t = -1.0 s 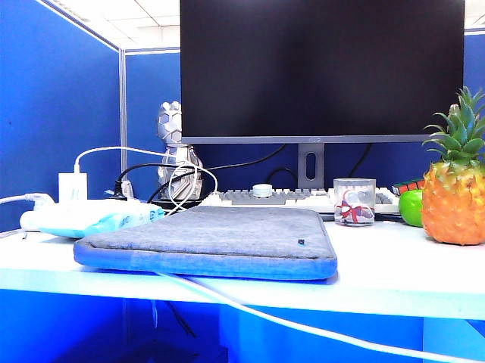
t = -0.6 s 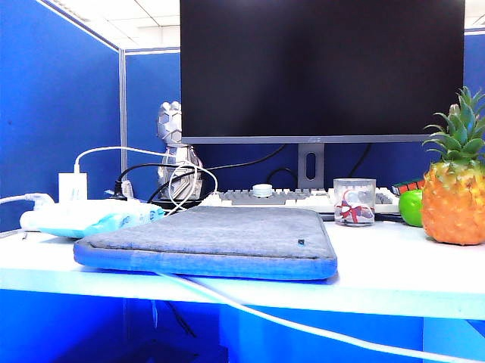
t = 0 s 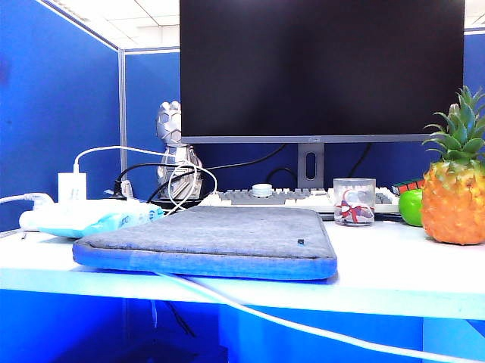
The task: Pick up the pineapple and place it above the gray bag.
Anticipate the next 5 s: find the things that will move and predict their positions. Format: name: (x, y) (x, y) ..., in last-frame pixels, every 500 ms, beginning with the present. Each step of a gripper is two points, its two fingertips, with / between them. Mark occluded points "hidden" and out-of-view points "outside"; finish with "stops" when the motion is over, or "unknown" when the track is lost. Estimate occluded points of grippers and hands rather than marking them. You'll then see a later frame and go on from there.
pineapple: (458, 182) (458, 182) (458, 182) (458, 182) (458, 182) (457, 182) (444, 179) (404, 132) (322, 105) (251, 162) (239, 169)
robot's left gripper: outside outside (126, 30)/outside (134, 17)/outside (139, 51)/(173, 26) (142, 51)/(176, 25) (144, 51)/(178, 22) (140, 53)/(175, 25) (123, 78)/(163, 61) (125, 87)/(165, 70) (132, 107)/(171, 90)
robot's right gripper: outside outside outside (449, 24)/outside (453, 65)/outside (450, 126)/outside (417, 131)/(438, 139) (404, 98)/(411, 103) (301, 13)/(306, 19) (236, 113)/(243, 116) (227, 119)/(233, 121)

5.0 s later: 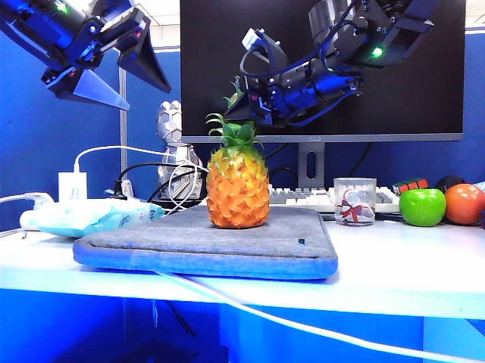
robot's left gripper: (132, 107)/(172, 89) (139, 105)/(177, 83) (132, 60)/(170, 41) (74, 5)/outside outside outside outside outside outside outside outside
robot's right gripper: (226, 119)/(234, 121) (213, 114)/(244, 127) (256, 92)/(284, 111) outside/(393, 10) outside outside outside (483, 21)/outside outside outside outside

